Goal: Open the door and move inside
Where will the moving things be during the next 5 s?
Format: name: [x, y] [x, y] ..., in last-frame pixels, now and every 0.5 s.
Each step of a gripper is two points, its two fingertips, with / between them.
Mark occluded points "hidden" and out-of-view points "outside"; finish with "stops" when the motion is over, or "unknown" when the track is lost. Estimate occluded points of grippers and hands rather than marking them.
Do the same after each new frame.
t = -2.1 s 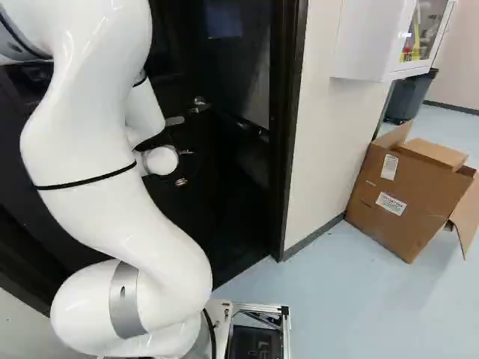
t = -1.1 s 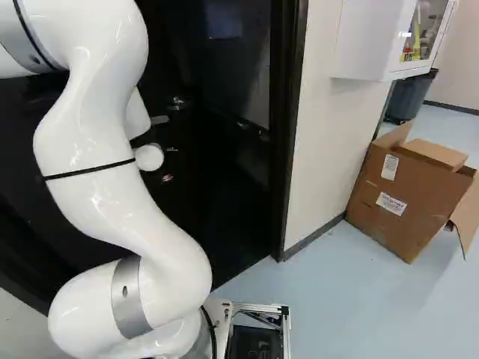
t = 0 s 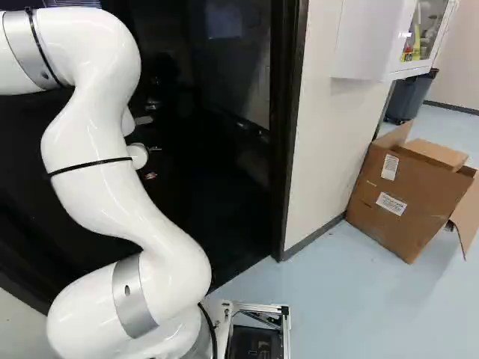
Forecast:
dark door with metal handle: [91, 147] [83, 147] [75, 147] [67, 148] [59, 149] [55, 151] stops
black robot gripper: [134, 129]/[153, 130] [126, 129]/[144, 131] [117, 131]/[135, 132] [110, 132]/[127, 133] [102, 134]/[119, 135] [98, 134]/[115, 136] [98, 134]/[115, 136] [101, 134]/[118, 135] [107, 132]/[124, 133] [113, 131]/[131, 132] [118, 129]/[136, 130]

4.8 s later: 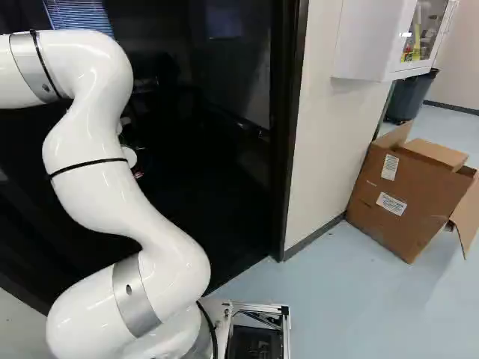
black robot gripper: [117, 129]/[135, 130] [120, 129]/[138, 130] [125, 128]/[144, 128] [141, 128]/[162, 128] [156, 127]/[179, 127] [172, 134]/[197, 135] [187, 146]/[216, 147] [199, 158]/[232, 160] [202, 163]/[236, 166] stops

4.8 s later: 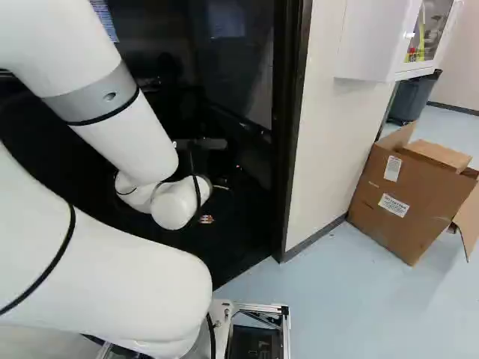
dark door with metal handle: [54, 152] [61, 154] [68, 155] [76, 158] [86, 164] [94, 171] [99, 179] [97, 187] [90, 194] [84, 201] [77, 210]

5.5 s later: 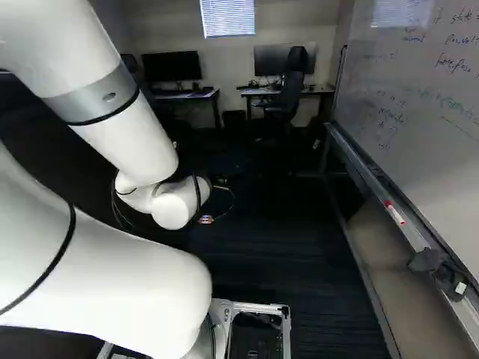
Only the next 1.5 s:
dark door with metal handle: [71, 219] [62, 232] [53, 245] [46, 256]

